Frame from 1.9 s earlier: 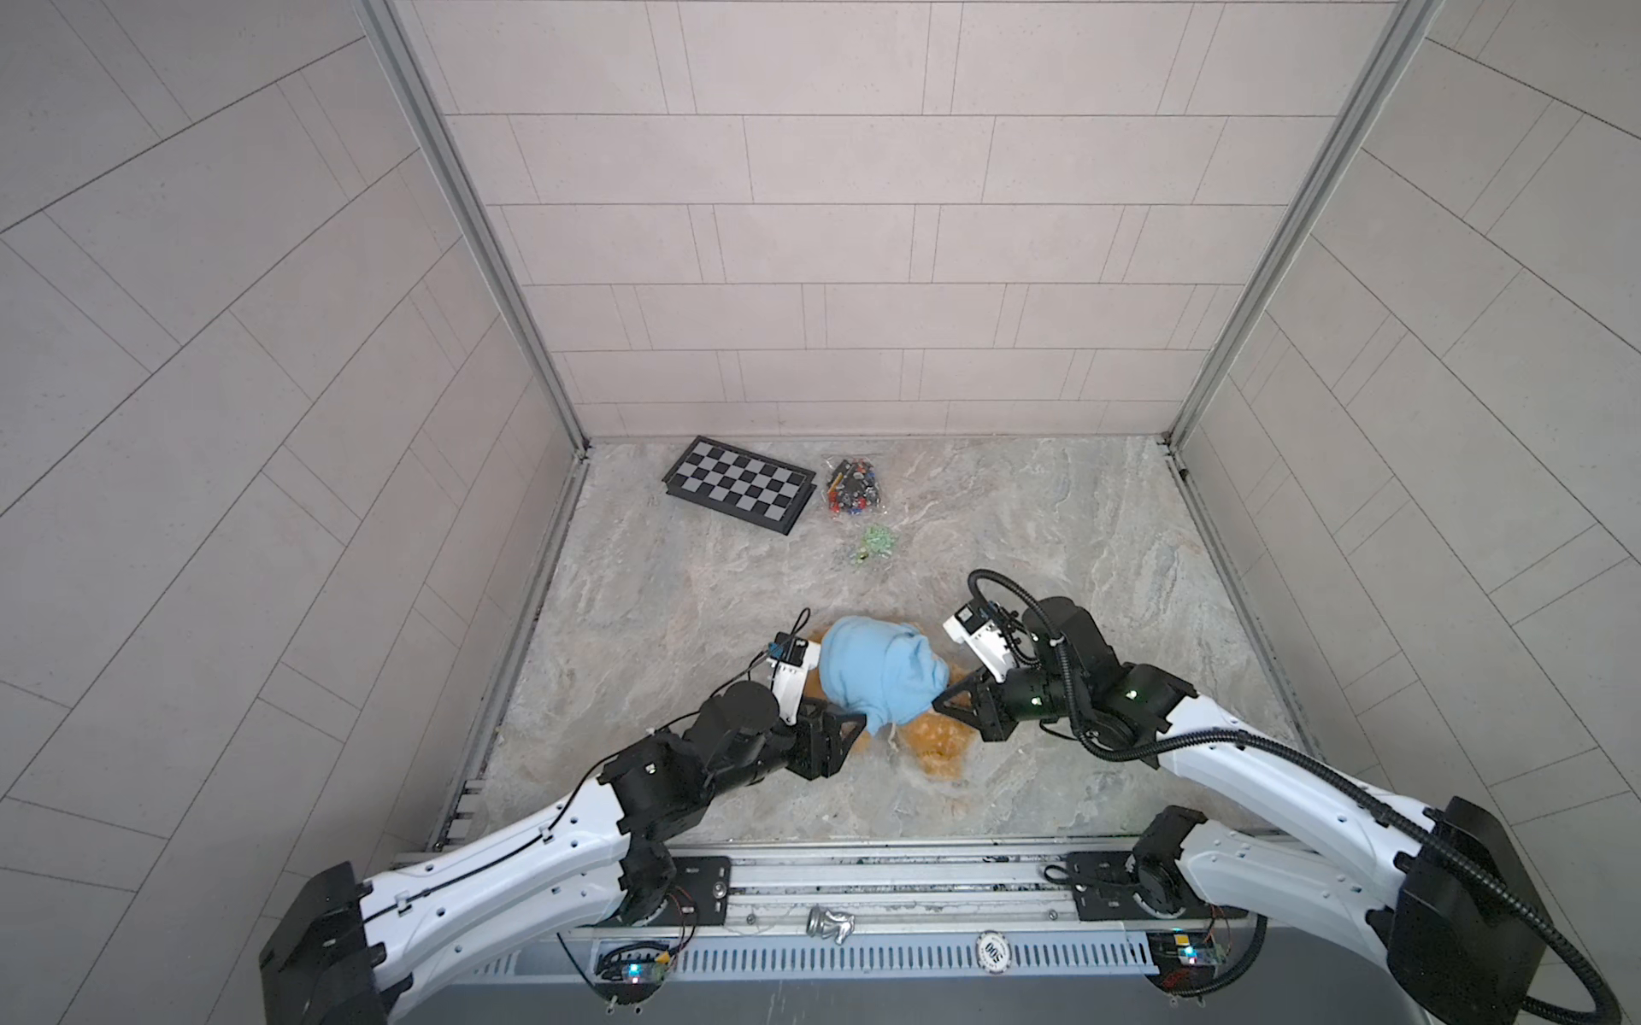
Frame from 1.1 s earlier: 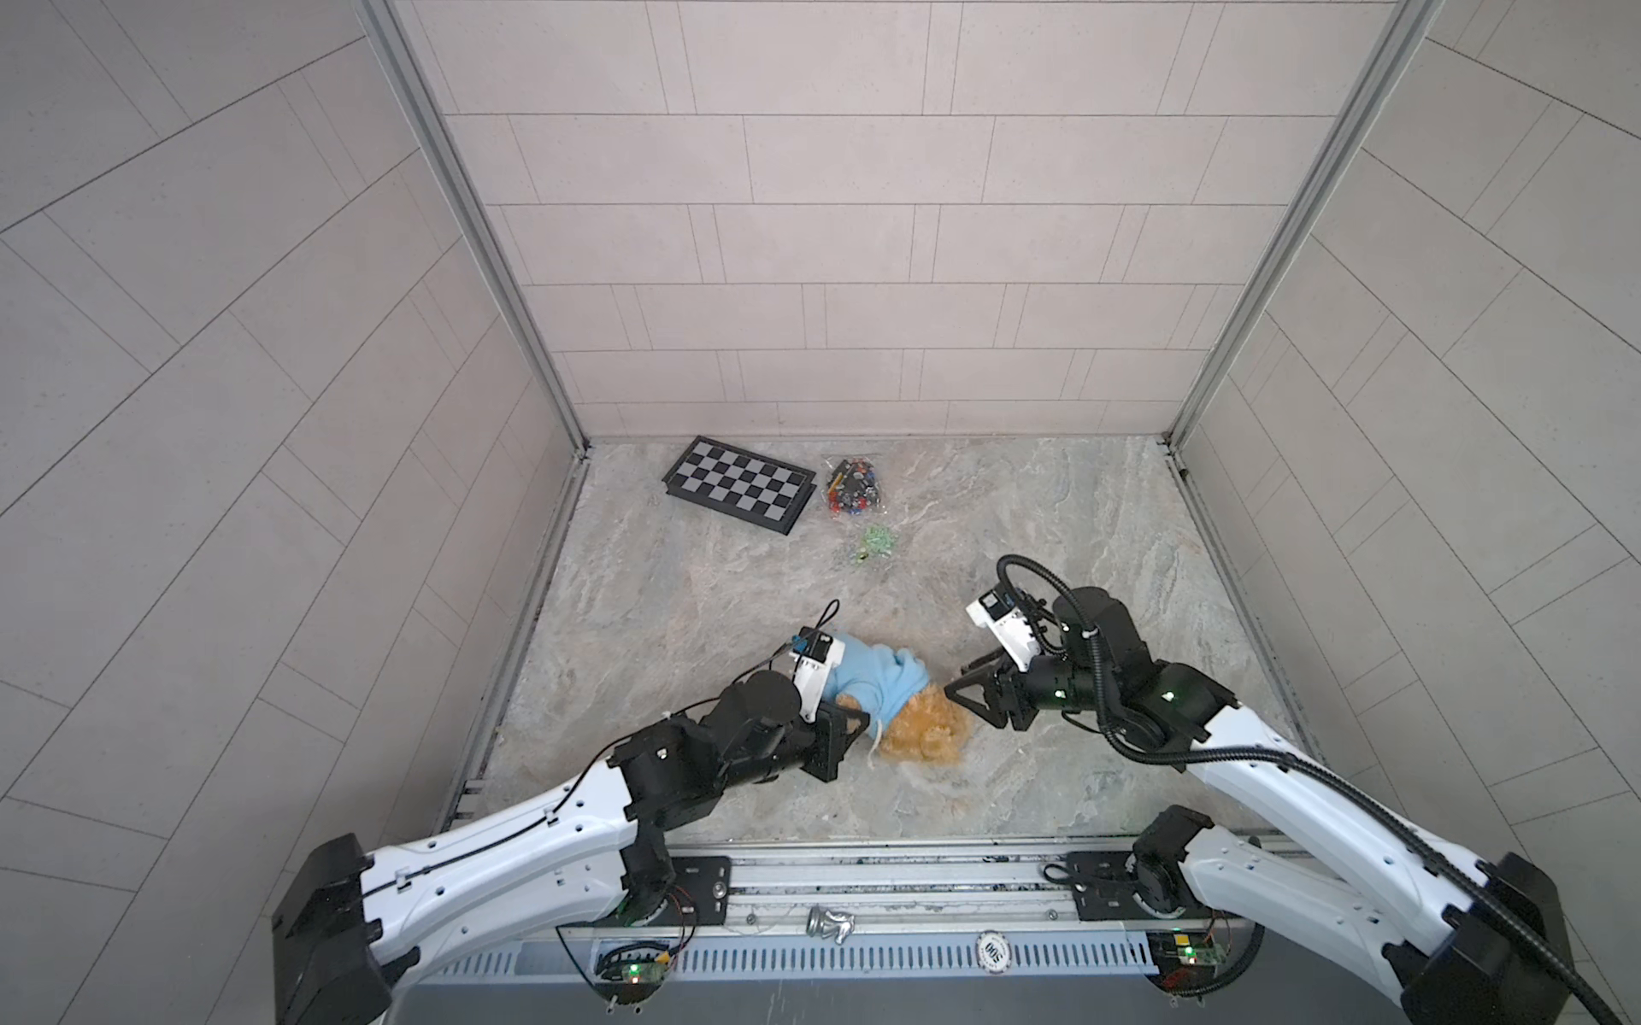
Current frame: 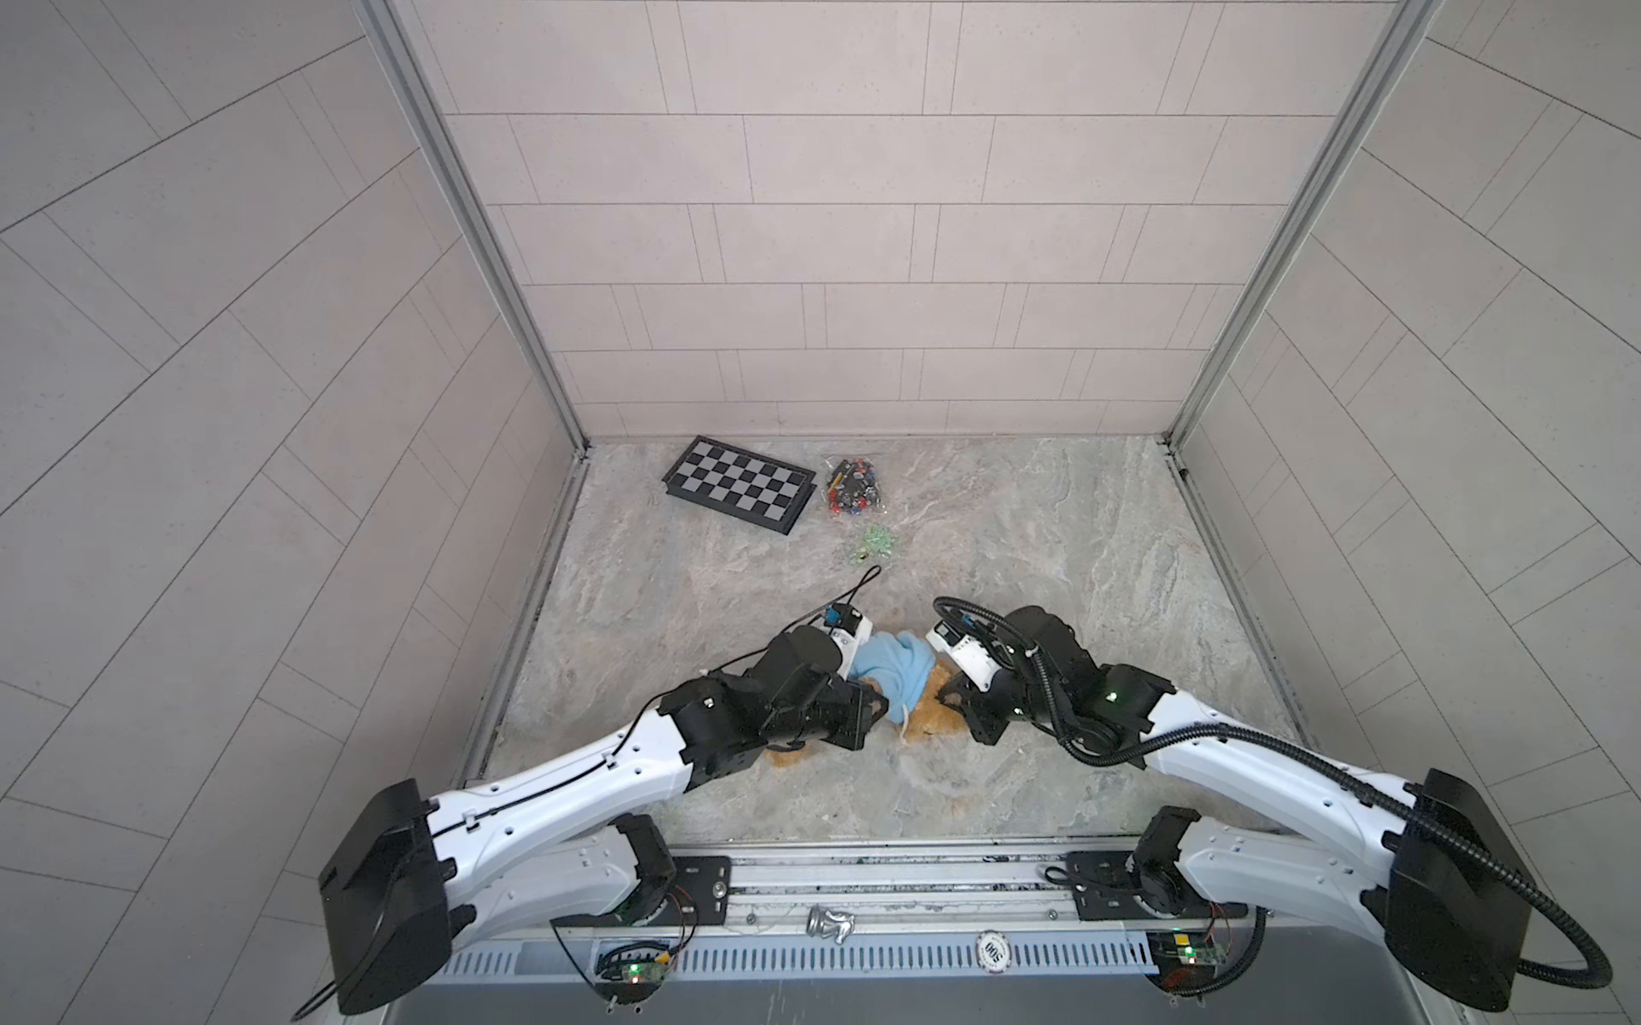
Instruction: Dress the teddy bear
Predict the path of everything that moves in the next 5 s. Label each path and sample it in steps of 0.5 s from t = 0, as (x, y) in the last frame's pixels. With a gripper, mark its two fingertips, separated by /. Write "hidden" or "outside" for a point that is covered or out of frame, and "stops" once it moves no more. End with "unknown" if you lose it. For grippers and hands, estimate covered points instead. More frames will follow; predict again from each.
brown teddy bear: (867, 697) (874, 694) (874, 694) (876, 692) (886, 685) (892, 687) (885, 687) (870, 672) (853, 642) stops
light blue hoodie: (882, 674) (882, 671) (882, 671) (885, 669) (888, 662) (895, 666) (892, 667) (876, 654) (853, 635) stops
left gripper: (887, 697)/(882, 712) (851, 687)/(846, 702) (849, 684)/(844, 697) (856, 676)/(851, 689) (837, 679)/(833, 692) (854, 692)/(859, 705) (887, 675)/(890, 689) (866, 641)/(863, 656) (832, 599)/(829, 615) (825, 598)/(822, 614) (818, 597)/(816, 613)
right gripper: (936, 697)/(951, 674) (946, 694)/(961, 674) (946, 694)/(961, 674) (948, 692)/(964, 672) (957, 683)/(972, 667) (959, 689)/(974, 671) (953, 686)/(970, 668) (941, 671)/(964, 652) (936, 671)/(965, 647) (910, 670)/(934, 650) (885, 669)/(902, 654)

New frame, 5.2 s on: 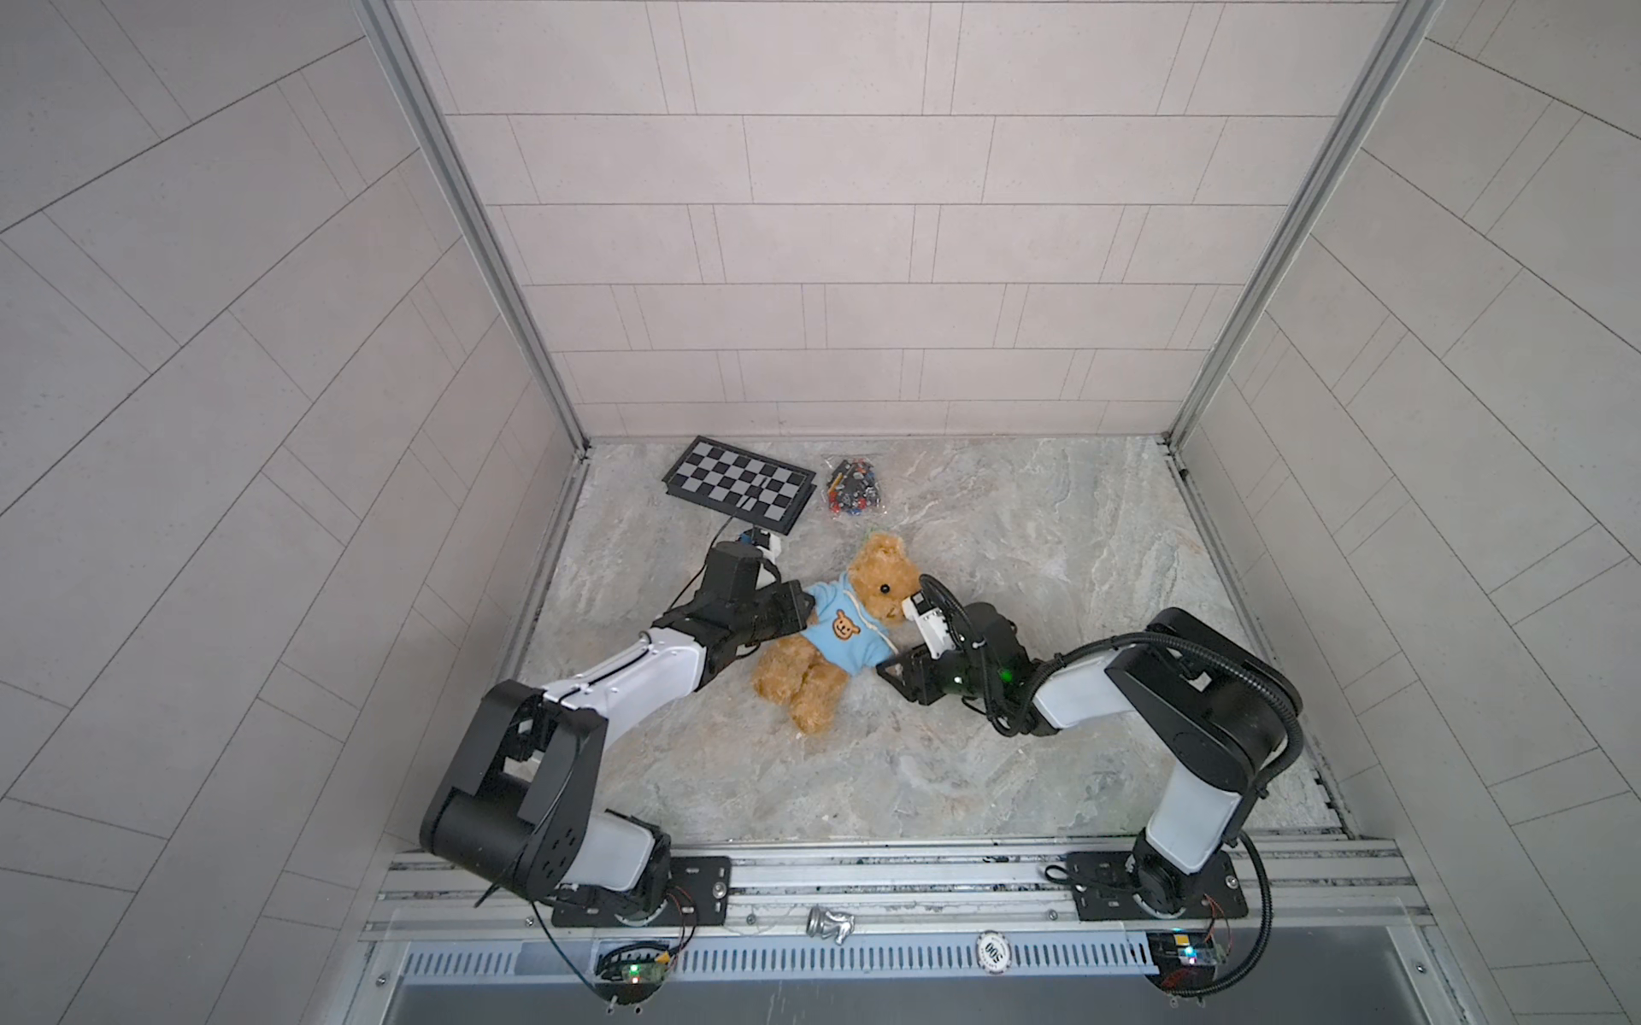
brown teddy bear: (841, 633) (850, 644) (860, 656) (862, 659) (866, 659) (877, 650) (889, 636) (895, 618) stops
light blue hoodie: (846, 625) (852, 642) (858, 658) (859, 659) (863, 659) (873, 648) (884, 633) (892, 615) stops
left gripper: (815, 597)/(813, 612) (808, 619)/(806, 634) (809, 651)/(806, 664) (810, 654)/(810, 667) (812, 653)/(812, 666) (788, 644)/(792, 670) (731, 637)/(757, 659) (602, 643)/(701, 605) (612, 633)/(705, 618) (618, 597)/(703, 582) (618, 580)/(702, 564)
right gripper: (874, 669)/(890, 656) (896, 660)/(910, 649) (903, 658)/(914, 646) (903, 663)/(913, 650) (907, 660)/(921, 647) (964, 668)/(965, 635) (1031, 673)/(1023, 623) (1070, 661)/(1080, 613) (1063, 654)/(1071, 610) (1056, 630)/(1067, 587) (1055, 623)/(1066, 579)

